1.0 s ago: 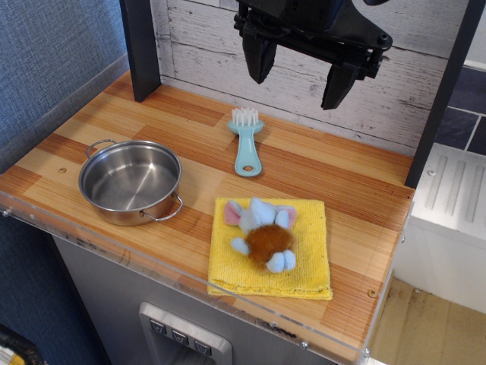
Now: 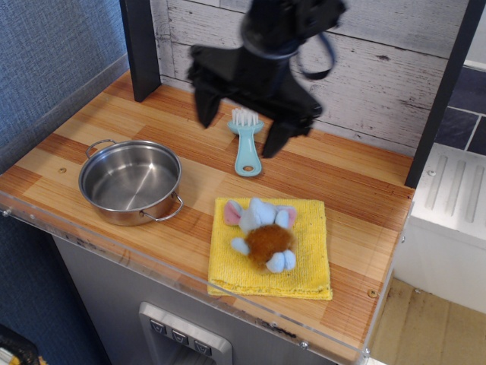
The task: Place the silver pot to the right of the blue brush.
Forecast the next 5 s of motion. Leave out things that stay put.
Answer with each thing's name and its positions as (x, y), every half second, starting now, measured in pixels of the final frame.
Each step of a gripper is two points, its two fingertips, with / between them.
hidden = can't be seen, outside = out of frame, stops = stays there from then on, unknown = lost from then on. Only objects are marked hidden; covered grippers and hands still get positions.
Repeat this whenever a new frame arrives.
silver pot: (131, 182) (131, 182) (131, 182) (123, 189) (115, 196) (130, 182) (153, 154) (239, 121) (308, 113) (329, 141) (328, 160)
black robot gripper: (205, 127)/(267, 157) (165, 157)/(227, 177) (145, 186)/(204, 195) (148, 200)/(187, 206) (151, 214)/(171, 217) (166, 191)/(183, 196) (187, 157)/(202, 162) (272, 130)/(287, 135) (340, 127)/(354, 133) (361, 158)/(374, 165) (356, 182)/(371, 189)

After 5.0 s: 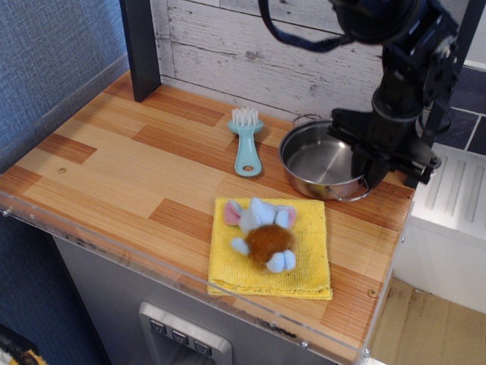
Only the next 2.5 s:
black robot gripper: (356, 182)/(371, 189) (351, 193)/(373, 204) (333, 189)/(382, 215) (342, 169)/(396, 195) (336, 116)/(399, 141) (334, 103)/(397, 128)

